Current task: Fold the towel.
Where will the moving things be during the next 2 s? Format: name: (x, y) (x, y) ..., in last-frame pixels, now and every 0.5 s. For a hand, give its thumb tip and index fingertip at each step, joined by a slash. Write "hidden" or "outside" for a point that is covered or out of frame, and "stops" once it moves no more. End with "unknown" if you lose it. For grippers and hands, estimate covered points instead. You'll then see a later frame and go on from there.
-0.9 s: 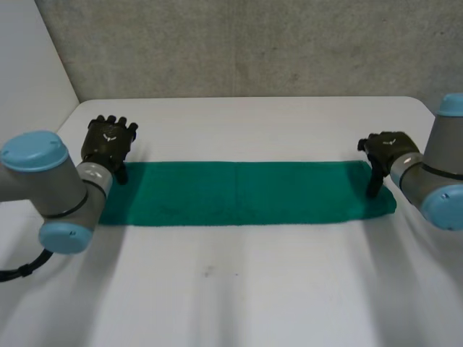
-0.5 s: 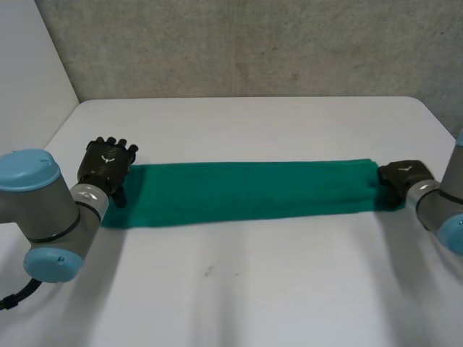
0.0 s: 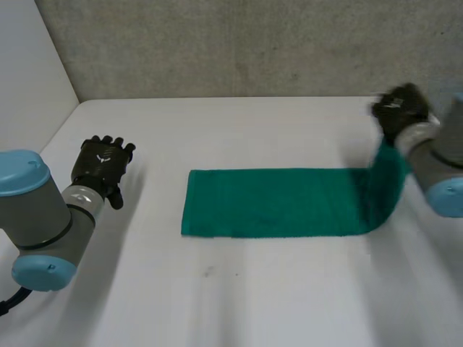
green towel: (299, 199) (257, 202) (262, 202) (243, 200) (242, 207)
left robot hand: (117, 206)/(131, 147) (128, 209)/(145, 149) (156, 209)/(176, 147) (150, 202)/(168, 137) (218, 200)/(223, 135)
right robot hand: (386, 134)/(375, 114) (198, 201)/(189, 188) (335, 229)/(326, 203) (226, 184)/(212, 166) (258, 206)/(242, 149)

